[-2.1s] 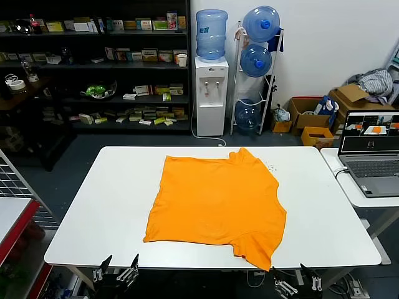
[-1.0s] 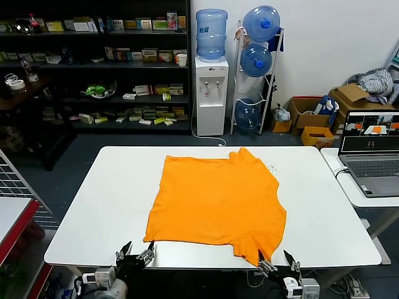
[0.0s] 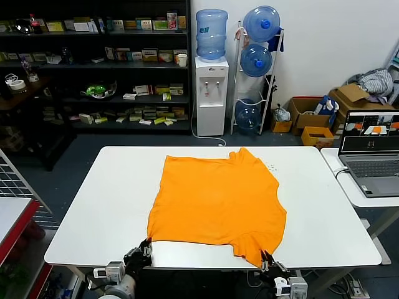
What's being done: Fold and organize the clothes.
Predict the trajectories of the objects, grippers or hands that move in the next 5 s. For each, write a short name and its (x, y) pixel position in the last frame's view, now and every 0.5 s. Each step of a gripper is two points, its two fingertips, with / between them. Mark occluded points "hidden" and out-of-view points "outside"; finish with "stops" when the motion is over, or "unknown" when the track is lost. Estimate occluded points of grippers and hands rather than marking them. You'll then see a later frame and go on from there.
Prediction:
orange T-shirt: (220, 203) (219, 209) (219, 206) (218, 196) (218, 194) (218, 194) (218, 194) (218, 194) (218, 194) (217, 195) (216, 203)
robot's left gripper: (147, 238)/(151, 237) (144, 241)/(145, 241) (145, 231)/(146, 231) (151, 206)/(152, 206) (149, 197)/(154, 196) (134, 209)/(152, 207) (135, 219)/(157, 216) (139, 215)/(159, 212) (147, 214)/(155, 213) (150, 213)/(151, 213) (142, 219)/(143, 219)
robot's right gripper: (266, 253)/(263, 252) (272, 256)/(270, 256) (272, 236)/(270, 236) (265, 206)/(263, 206) (263, 198)/(254, 197) (288, 211)/(265, 210) (293, 221)/(270, 221) (289, 221)/(269, 220) (281, 222)/(274, 221) (283, 221)/(281, 221) (290, 236)/(288, 236)

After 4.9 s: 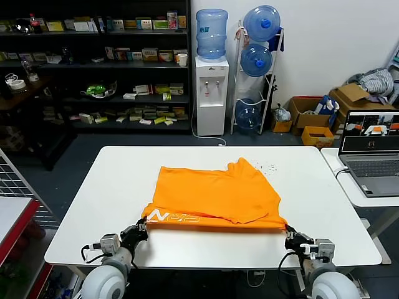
orange T-shirt: (216, 199) (216, 216) (216, 220) (216, 220) (216, 220) (216, 220) (216, 220) (216, 220) (215, 219) (216, 223) (216, 228)
robot's left gripper: (144, 216)/(145, 216) (136, 235)/(138, 234) (125, 229)/(141, 227) (137, 197)/(158, 194) (147, 183)/(166, 180) (147, 181)/(166, 180) (150, 183)/(163, 183) (158, 183)/(160, 183) (155, 179)/(156, 179) (153, 185)/(154, 185) (154, 200)/(155, 200)
robot's right gripper: (289, 231)/(287, 230) (295, 250)/(291, 250) (303, 230)/(284, 229) (285, 190)/(263, 187) (266, 177)/(246, 175) (262, 180)/(244, 178) (252, 181)/(246, 181) (249, 179)/(248, 179) (256, 177)/(255, 177) (268, 191)/(266, 191) (274, 204)/(272, 204)

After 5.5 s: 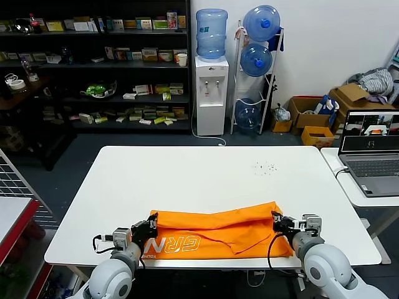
orange T-shirt: (217, 233) (217, 234) (217, 234) (217, 234) (217, 234) (218, 235) (201, 232) (144, 227) (147, 227) (157, 227) (161, 227)
robot's left gripper: (156, 212)/(157, 212) (153, 212)/(154, 212) (145, 215)/(154, 216) (139, 223)/(161, 224) (143, 228)/(159, 228) (153, 229)/(155, 229) (141, 219)/(143, 218) (81, 210)/(83, 210) (99, 206)/(101, 206) (160, 213)/(162, 213) (177, 214)/(179, 214)
robot's right gripper: (274, 213)/(272, 213) (273, 215)/(271, 215) (277, 215)/(267, 215) (288, 214)/(265, 214) (292, 214)/(268, 213) (292, 213)/(268, 212) (290, 209)/(267, 207) (283, 206)/(260, 205) (285, 210)/(262, 209) (293, 220)/(268, 217) (293, 222)/(269, 219)

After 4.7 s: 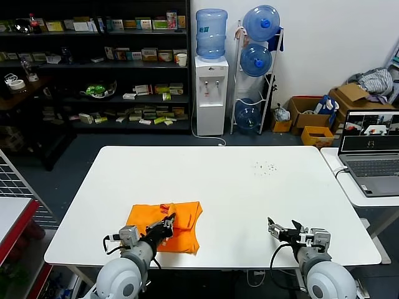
orange T-shirt: (161, 227) (162, 228) (162, 228) (162, 228) (162, 228) (162, 228) (163, 228) (148, 225) (133, 221) (98, 212) (101, 209)
robot's left gripper: (171, 213)/(173, 213) (176, 213)/(184, 212) (156, 213)/(177, 212) (124, 219)/(144, 221) (120, 220)/(139, 221) (127, 220)/(139, 220) (136, 221)/(137, 221) (138, 214)/(139, 214) (116, 207)/(117, 206) (70, 191)/(71, 191) (78, 188)/(80, 188)
robot's right gripper: (293, 222)/(269, 219) (292, 222)/(268, 219) (289, 220)/(266, 217) (291, 218)/(267, 215) (292, 218)/(268, 216) (294, 218)/(270, 215) (294, 217)/(270, 214) (303, 199)/(279, 198) (331, 196)/(306, 196) (339, 194)/(314, 193) (340, 193)/(314, 192)

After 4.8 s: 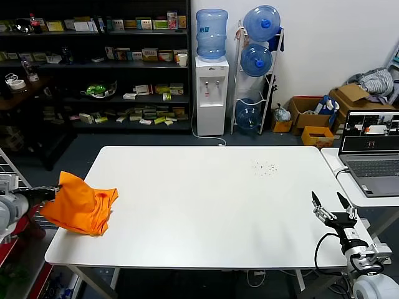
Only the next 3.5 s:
orange T-shirt: (80, 206) (133, 212) (187, 212) (209, 211) (214, 212) stops
robot's left gripper: (58, 186)/(59, 186) (147, 202)/(148, 202) (221, 202)/(222, 202) (239, 201)/(241, 201) (244, 199)/(249, 198) (185, 182)/(200, 180) (120, 199)/(143, 200) (109, 205)/(134, 207)
robot's right gripper: (339, 193)/(314, 192) (341, 195)/(314, 194) (336, 194)/(310, 193) (331, 192)/(305, 190) (328, 191)/(301, 190) (323, 193)/(298, 193) (331, 198)/(305, 199) (334, 203)/(307, 204)

